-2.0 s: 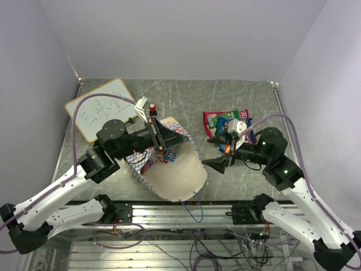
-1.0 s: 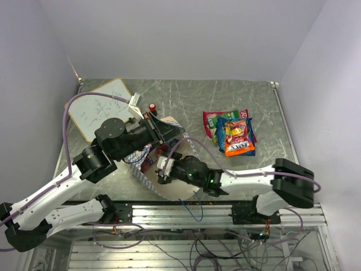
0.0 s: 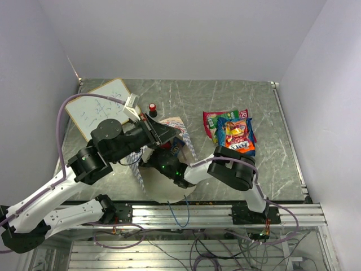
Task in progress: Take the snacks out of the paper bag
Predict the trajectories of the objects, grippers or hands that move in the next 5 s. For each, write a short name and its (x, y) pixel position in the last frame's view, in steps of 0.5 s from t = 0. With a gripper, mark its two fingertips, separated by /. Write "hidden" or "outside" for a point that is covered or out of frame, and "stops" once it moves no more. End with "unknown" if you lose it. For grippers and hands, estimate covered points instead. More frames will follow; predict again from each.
blue checkered paper bag: (164, 161) (169, 160) (169, 161) (163, 162) (155, 164) (150, 164) (142, 164) (145, 174) (144, 169) (143, 165) (147, 172)
purple candy pouch: hidden (144, 157) (151, 164) (156, 154) (155, 143) (150, 127) (188, 104) (230, 136) (240, 137) stops
purple Fox's berries pouch: hidden hidden (146, 160) (145, 155) (144, 154) (131, 160) hidden (129, 176) hidden hidden (131, 174)
blue M&M's packet: (177, 147) (182, 148) (183, 150) hidden (176, 164) (159, 153) (141, 155) (160, 173) (153, 164) (147, 158) (160, 171)
small red snack packet: (166, 147) (168, 150) (168, 171) hidden (160, 169) (149, 165) (144, 168) (148, 183) (146, 177) (145, 172) (148, 181)
robot's left gripper: (180, 130)/(180, 130) (170, 130)/(170, 130) (170, 130)/(170, 130) (162, 121)/(162, 121) (155, 113)/(155, 113) (130, 113)/(130, 113) (134, 115)/(134, 115) (135, 116)/(135, 116) (137, 115)/(137, 115) (137, 115)/(137, 115) (141, 116)/(141, 116)
robot's right gripper: (139, 153)/(145, 144) (143, 148)/(143, 147) (144, 163)/(144, 162) (157, 154)/(157, 153) (154, 144)/(154, 143) (151, 125)/(151, 123) (186, 90)/(187, 89) (227, 112)/(228, 112) (238, 118)/(239, 118) (238, 118)/(239, 119) (234, 118)/(239, 120)

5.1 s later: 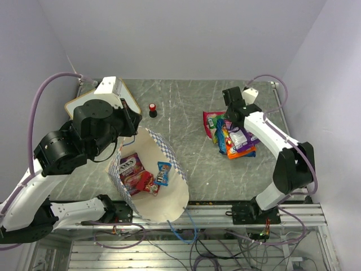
blue checkered paper bag: (147, 174) (147, 171) (162, 133) (170, 147) (174, 161) (168, 161) (171, 164) (170, 161) (172, 159) (173, 162) (172, 164)
purple Fox's berries pouch: (131, 174) (134, 168) hidden hidden (168, 150) (168, 151) (166, 149) (159, 149) (156, 154) hidden (162, 163)
blue M&M's packet: (163, 173) (159, 165) (161, 121) (175, 140) (185, 162) (182, 166) (183, 165) hidden (170, 158) (170, 159) (171, 163)
small red snack packet: (148, 183) (148, 177) (162, 136) hidden (171, 162) (168, 164) (169, 166) (166, 166) (163, 166) (164, 170) (164, 174)
robot's left gripper: (141, 116)/(141, 116) (141, 111)/(141, 111) (161, 89)/(161, 89) (216, 156)/(216, 156) (187, 142)/(187, 142) (201, 146)/(201, 146) (199, 138)/(199, 138) (161, 124)/(161, 124) (186, 143)/(186, 143) (211, 138)/(211, 138) (195, 135)/(195, 135)
robot's right gripper: (232, 116)/(240, 120) (228, 111)/(245, 115) (232, 124)/(249, 126) (222, 138)/(238, 131) (215, 157)/(223, 140) (200, 168)/(200, 149) (183, 191)/(181, 172) (171, 175)/(178, 159) (180, 177)/(186, 161) (170, 190)/(172, 175) (162, 167)/(171, 152)

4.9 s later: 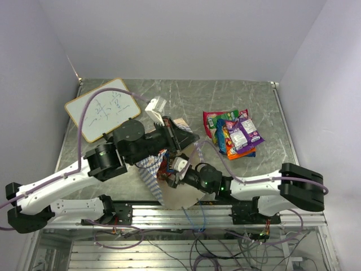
blue checkered paper bag: (171, 164) (172, 164) (170, 159) (162, 151) (167, 161) (167, 164) (167, 165) (167, 163) (166, 167) (165, 170) (163, 170)
purple Fox's berries pouch: (162, 163) (161, 165) (160, 165) (154, 158) (148, 160) (149, 161) (152, 162) (156, 164) (155, 163) (154, 162) (152, 160)
blue M&M's packet: (171, 163) (174, 168) hidden hidden (168, 167) hidden hidden hidden hidden hidden (167, 181)
small red snack packet: (164, 174) (164, 175) (164, 171) (159, 167) (159, 174) (158, 176) (159, 177) (163, 176) (161, 179) (158, 182) (156, 183)
robot's left gripper: (199, 137)/(199, 137) (200, 134)/(200, 134) (199, 135)/(199, 135) (173, 131)/(173, 131) (166, 130)/(166, 130) (178, 129)/(178, 129) (176, 123)/(176, 123) (179, 120)/(179, 120) (170, 118)/(170, 118) (179, 118)/(179, 118) (161, 108)/(161, 108)
robot's right gripper: (161, 173)/(168, 157) (149, 160)/(161, 144) (139, 153)/(152, 140) (142, 145)/(143, 145) (149, 148)/(149, 148) (152, 168)/(153, 164) (157, 178)/(160, 172) (158, 164)/(163, 159) (156, 165)/(164, 153) (165, 190)/(169, 177) (158, 167)/(166, 158)

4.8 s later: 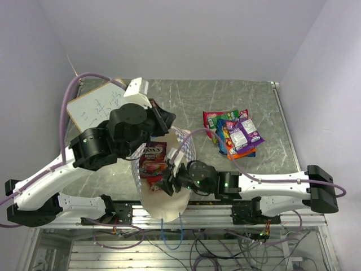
blue checkered paper bag: (163, 171) (162, 170) (161, 170) (161, 169) (162, 169) (161, 167) (159, 162) (160, 164) (161, 165) (161, 165) (157, 159)
purple Fox's berries pouch: (152, 160) hidden hidden hidden hidden hidden hidden (154, 164) (153, 166) (152, 167) (149, 167)
blue M&M's packet: (167, 181) hidden hidden hidden hidden hidden hidden (167, 165) (168, 168) (168, 171) hidden
small red snack packet: (156, 183) hidden hidden hidden (169, 181) hidden hidden (164, 181) (164, 182) (164, 181) hidden
robot's left gripper: (175, 115)/(175, 115) (165, 97)/(165, 97) (197, 140)/(197, 140) (198, 133)/(198, 133) (198, 132)/(198, 132) (201, 133)/(201, 133) (178, 132)/(178, 132) (159, 133)/(159, 133) (164, 129)/(164, 129) (174, 130)/(174, 130) (175, 139)/(175, 139)
robot's right gripper: (155, 182)/(161, 171) (146, 165)/(153, 155) (164, 179)/(172, 168) (167, 181)/(174, 166) (142, 178)/(152, 160) (131, 166)/(138, 155) (139, 154)/(140, 153) (153, 140)/(153, 140) (150, 162)/(153, 154) (141, 174)/(152, 159) (140, 170)/(152, 157)

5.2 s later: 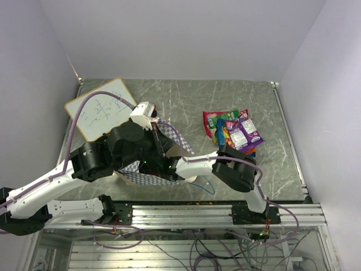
blue checkered paper bag: (156, 156) (154, 154) (159, 157) (161, 163) (162, 165) (161, 165) (155, 157) (147, 157) (147, 156) (142, 151) (137, 144)
purple Fox's berries pouch: (148, 167) (147, 165) (150, 161) (159, 160) (169, 154) (179, 145) (201, 112) (242, 126) stops
blue M&M's packet: hidden hidden hidden (166, 168) (168, 168) (169, 168) (165, 166) (164, 165) (164, 165) (154, 156) (141, 146)
small red snack packet: hidden hidden (168, 175) (156, 170) (156, 172) (160, 176) (152, 171) (148, 169) (148, 169) hidden hidden
robot's left gripper: (175, 143)/(175, 143) (165, 148)/(165, 148) (163, 144)/(163, 144) (168, 142)/(168, 142) (177, 129)/(177, 129) (161, 115)/(161, 115) (146, 116)/(146, 116) (130, 119)/(130, 119) (129, 117)/(129, 117) (136, 114)/(136, 114) (136, 103)/(136, 103)
robot's right gripper: (137, 168)/(147, 158) (141, 161)/(142, 160) (150, 158)/(151, 157) (160, 156)/(161, 155) (179, 156)/(179, 155) (186, 150)/(187, 149) (206, 114)/(207, 113) (242, 124)/(243, 124) (241, 127)/(244, 128) (231, 123)/(247, 127) (221, 114)/(241, 118)

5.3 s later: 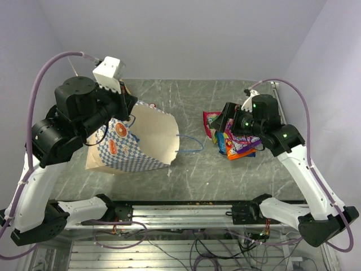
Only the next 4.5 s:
blue checkered paper bag: (134, 139) (143, 152) (145, 153) (143, 151) (141, 154) (140, 156) (142, 156) (143, 153) stops
blue M&M's packet: (133, 139) hidden hidden (137, 158) (137, 158) (138, 159) (139, 158) (138, 156) (141, 155) (144, 154)
robot's left gripper: (138, 98)/(138, 98) (163, 142)/(163, 142) (155, 151)/(155, 151) (146, 148)/(146, 148) (140, 144)/(140, 144) (150, 136)/(150, 136) (160, 131)/(160, 131) (152, 134)/(152, 134) (152, 136)/(152, 136) (151, 138)/(151, 138)
robot's right gripper: (211, 124)/(229, 128) (176, 150)/(195, 147) (174, 141)/(194, 140) (170, 154)/(188, 143) (156, 177)/(174, 161) (159, 174)/(175, 162) (147, 176)/(154, 170) (133, 171)/(145, 162) (131, 161)/(148, 153) (145, 161)/(151, 157)

